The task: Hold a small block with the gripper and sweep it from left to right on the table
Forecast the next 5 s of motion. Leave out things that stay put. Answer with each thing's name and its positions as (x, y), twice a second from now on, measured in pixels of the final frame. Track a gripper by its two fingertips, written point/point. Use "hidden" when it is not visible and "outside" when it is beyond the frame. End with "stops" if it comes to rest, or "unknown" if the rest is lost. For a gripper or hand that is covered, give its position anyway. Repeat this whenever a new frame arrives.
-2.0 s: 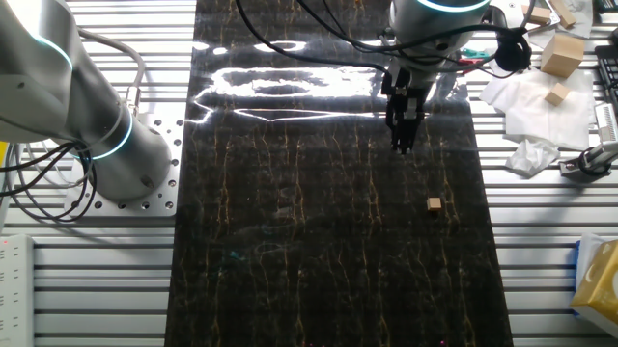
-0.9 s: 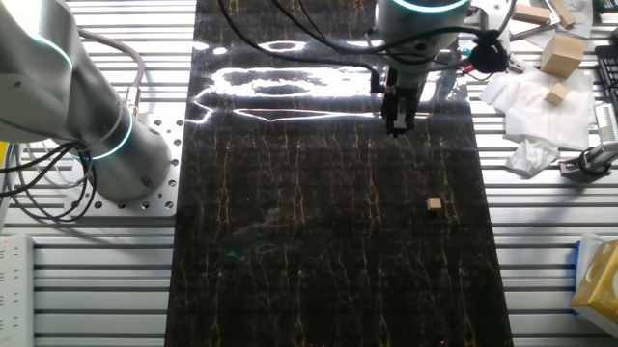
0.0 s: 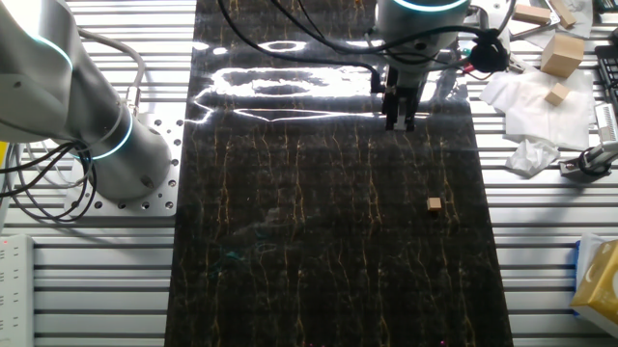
gripper: (393, 126)/(393, 126) (392, 118)/(392, 134) (393, 115)/(393, 136) (393, 112)/(394, 136) (397, 112)/(398, 131) (396, 112)/(397, 131) (401, 121)/(402, 141) (408, 126)/(410, 156) (420, 129)/(421, 160) (427, 137)/(428, 157) (428, 138)/(429, 158)

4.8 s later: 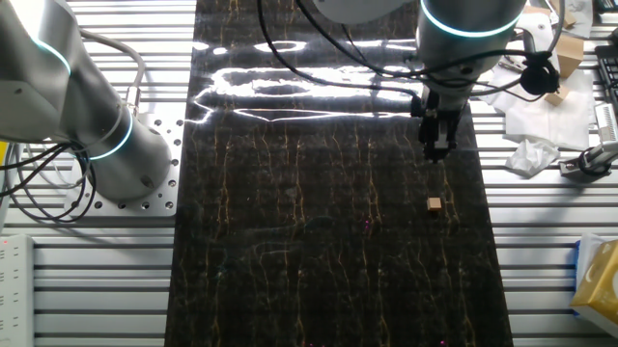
gripper: (428, 137)/(429, 157) (430, 140)/(431, 160) (431, 142)/(433, 162) (433, 147)/(434, 166) (434, 147)/(436, 167) (436, 150)/(438, 170) (440, 153)/(442, 173) (443, 154)/(444, 174) (442, 157)/(444, 177) stops

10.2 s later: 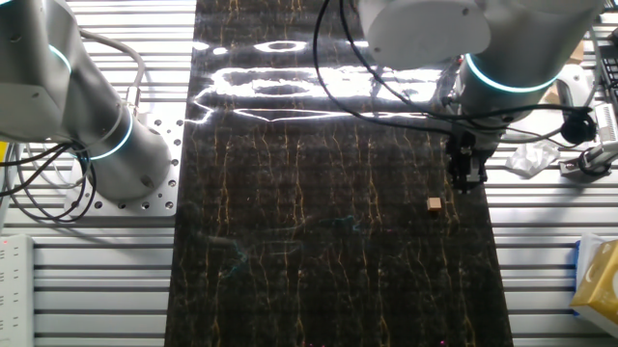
gripper: (453, 167)/(455, 187) (453, 167)/(455, 187) (452, 168)/(454, 185) (454, 172)/(455, 182) (453, 172)/(454, 182) (453, 172)/(454, 182) (453, 172)/(454, 182) (453, 172)/(454, 182) (442, 183)/(443, 193) (439, 187)/(441, 206) (440, 191)/(443, 211)

